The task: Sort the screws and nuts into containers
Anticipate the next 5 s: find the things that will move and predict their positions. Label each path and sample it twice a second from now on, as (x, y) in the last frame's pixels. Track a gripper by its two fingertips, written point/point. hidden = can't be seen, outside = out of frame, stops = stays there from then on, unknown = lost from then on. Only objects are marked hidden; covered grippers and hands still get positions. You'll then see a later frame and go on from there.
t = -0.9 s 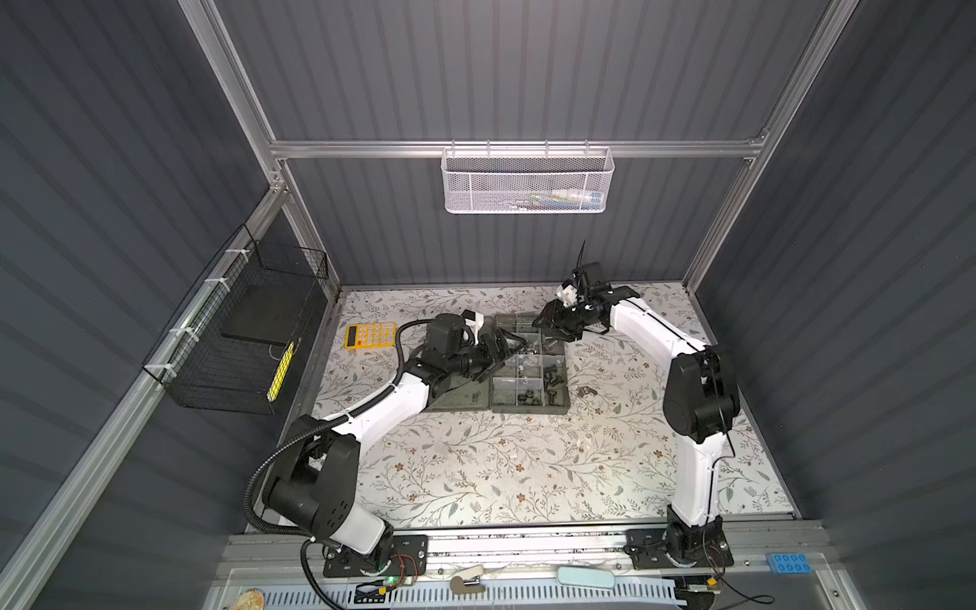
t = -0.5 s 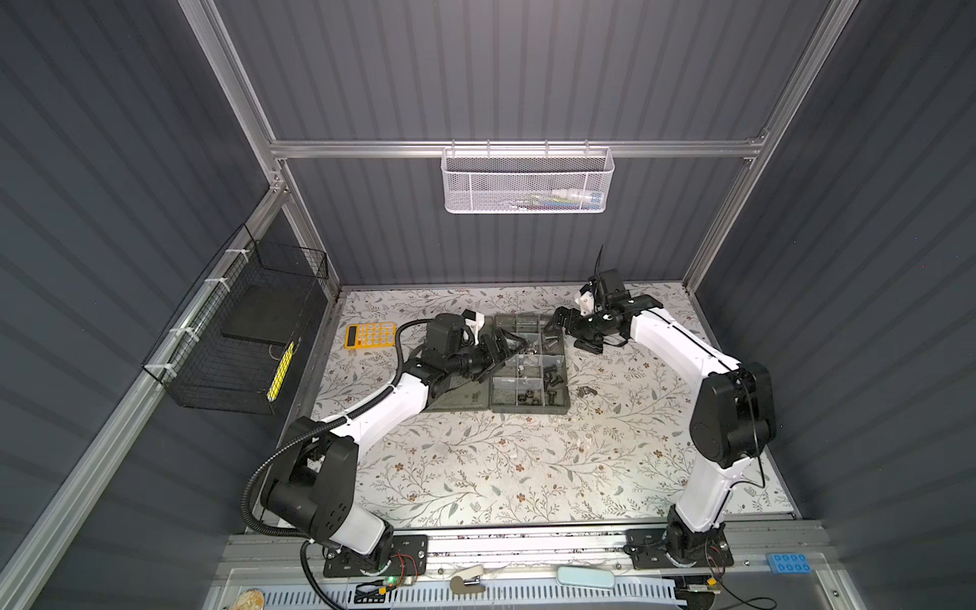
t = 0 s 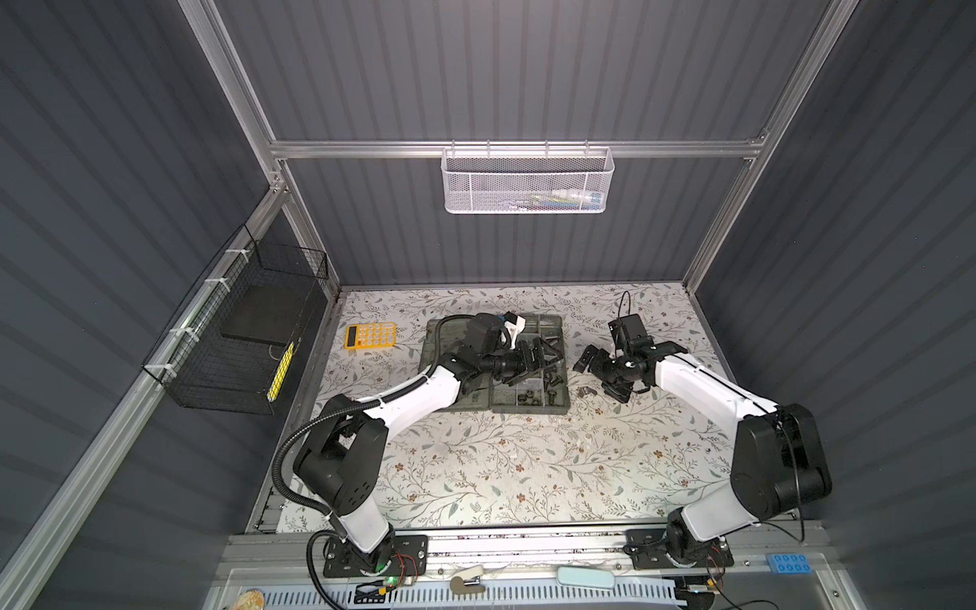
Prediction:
small dark metal fastener: (587, 392) (587, 392) (587, 392) (587, 392) (586, 391) (584, 389) (581, 387) (580, 384) (580, 349) (563, 328) hidden
robot's left gripper: (537, 369)/(561, 355) (539, 369)/(562, 355) (536, 375)/(559, 361) (536, 373)/(560, 360) (534, 379)/(559, 365) (535, 379)/(562, 366) (536, 379)/(565, 367) (535, 374)/(565, 364) (535, 367)/(566, 357) (520, 362)/(550, 351) (507, 363)/(537, 350)
robot's right gripper: (575, 368)/(604, 390) (586, 371)/(606, 401) (584, 379)/(596, 403) (583, 378)/(590, 395) (582, 382)/(587, 394) (579, 385)/(583, 394) (575, 385)/(578, 390) (576, 382)/(578, 387) (580, 345)/(583, 349) (549, 327)/(552, 330) (523, 330)/(526, 333)

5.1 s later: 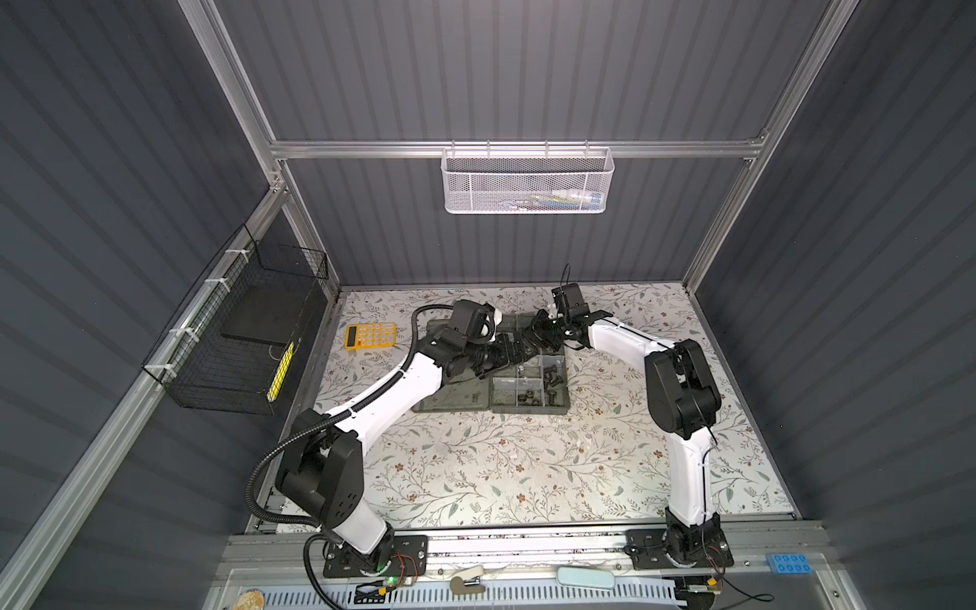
robot's left gripper: (507, 364)/(537, 351) (504, 366)/(534, 354) (500, 366)/(531, 354) (452, 350)/(484, 338) (382, 366)/(420, 357) (362, 368)/(397, 361) (370, 378)/(406, 373) stops
robot's right gripper: (522, 333)/(525, 336) (517, 339)/(524, 345) (519, 336)/(531, 346) (550, 306)/(575, 325) (645, 335)/(676, 359) (655, 353)/(694, 370) (646, 360)/(686, 369) stops

